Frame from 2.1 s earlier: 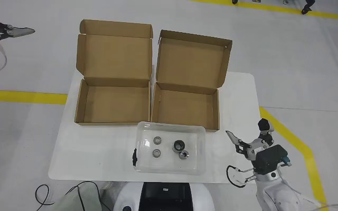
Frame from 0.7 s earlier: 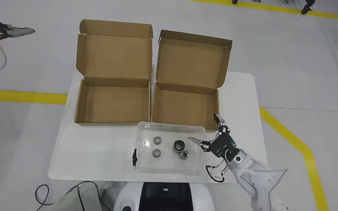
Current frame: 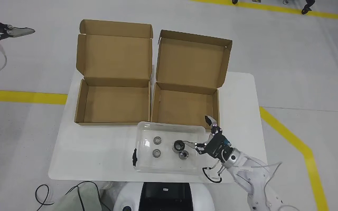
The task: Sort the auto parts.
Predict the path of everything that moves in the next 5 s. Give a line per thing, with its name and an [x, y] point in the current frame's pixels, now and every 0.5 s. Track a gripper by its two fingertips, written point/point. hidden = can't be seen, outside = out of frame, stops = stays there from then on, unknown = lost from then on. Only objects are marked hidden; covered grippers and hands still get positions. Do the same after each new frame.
large dark metal cylinder: [178, 146] [178, 146] [178, 146] [178, 146] [178, 146] [178, 146] hidden hidden hidden [156, 120] [155, 99]
robot's right gripper: [183, 143]/[206, 115] [173, 152]/[189, 118] [170, 158]/[180, 126] [173, 160]/[183, 131] [174, 159]/[183, 135] [174, 159]/[183, 136] [174, 156]/[180, 139] [171, 148]/[175, 138] [161, 144]/[165, 133] [153, 130]/[157, 117] [153, 110]/[158, 94]

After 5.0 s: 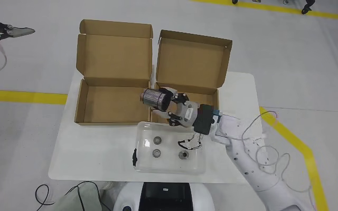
large dark metal cylinder: [155, 99] [154, 96] [153, 92] [160, 94] [166, 100] [168, 106] stops
robot's right gripper: [153, 110]/[158, 94] [158, 100]/[165, 80] [148, 99]/[155, 81] [154, 101]/[160, 88] [162, 107]/[167, 96] [164, 111]/[168, 103] [165, 111]/[169, 103] [163, 113]/[171, 100] [159, 111]/[166, 95] [161, 138]/[165, 117] [172, 161]/[174, 139]

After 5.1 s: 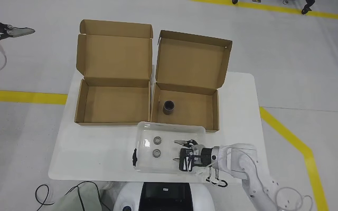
small silver metal cylinder: hidden hidden hidden hidden hidden hidden hidden [174, 102] [175, 85] [174, 80] [173, 85]
robot's right gripper: [174, 162]/[176, 142] [180, 164]/[182, 146] [181, 166]/[182, 147] [182, 162]/[183, 149] [178, 154]/[179, 149] [167, 142]/[168, 137] [164, 126]/[166, 120] [172, 107]/[174, 100] [171, 92]/[174, 85] [172, 85]/[176, 77] [170, 91]/[172, 84]

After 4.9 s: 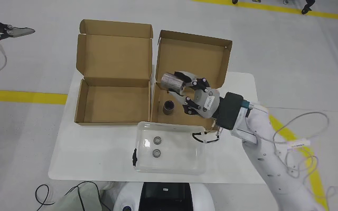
small silver metal cylinder: [173, 83] [176, 92] [180, 101] [181, 105] [182, 109] [182, 111] [182, 111] hidden hidden hidden [182, 111]
robot's right gripper: [169, 89]/[172, 82] [172, 98]/[175, 92] [175, 103]/[178, 99] [178, 108]/[180, 105] [179, 111]/[181, 109] [179, 113]/[182, 110] [177, 115]/[185, 105] [176, 114]/[187, 98] [156, 132]/[163, 108] [150, 149]/[156, 127] [153, 160]/[154, 137]

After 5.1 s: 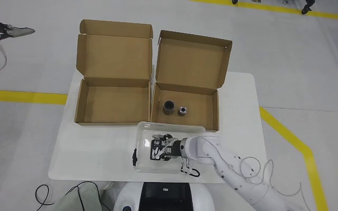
small roller bearing: [157, 140] hidden hidden hidden hidden hidden [144, 117] [138, 91] [133, 68] [133, 72] [135, 82]
robot's right gripper: [153, 158]/[155, 136] [155, 152]/[158, 134] [154, 149]/[157, 134] [155, 147]/[158, 135] [155, 140]/[155, 138] [146, 138]/[146, 136] [142, 124]/[143, 121] [138, 97]/[139, 93] [131, 73]/[132, 68] [134, 76]/[136, 71] [134, 88]/[135, 84]

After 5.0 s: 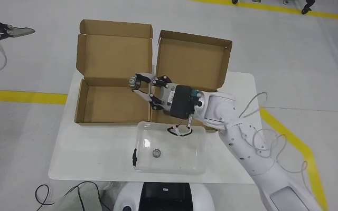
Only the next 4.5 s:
small roller bearing: [135, 82] [136, 92] [133, 101] [132, 107] hidden hidden hidden hidden hidden hidden
robot's right gripper: [134, 88]/[135, 84] [135, 96]/[136, 93] [132, 106]/[133, 103] [131, 113]/[132, 111] [130, 113]/[131, 108] [127, 111]/[130, 98] [120, 110]/[122, 96] [118, 118]/[120, 102] stops

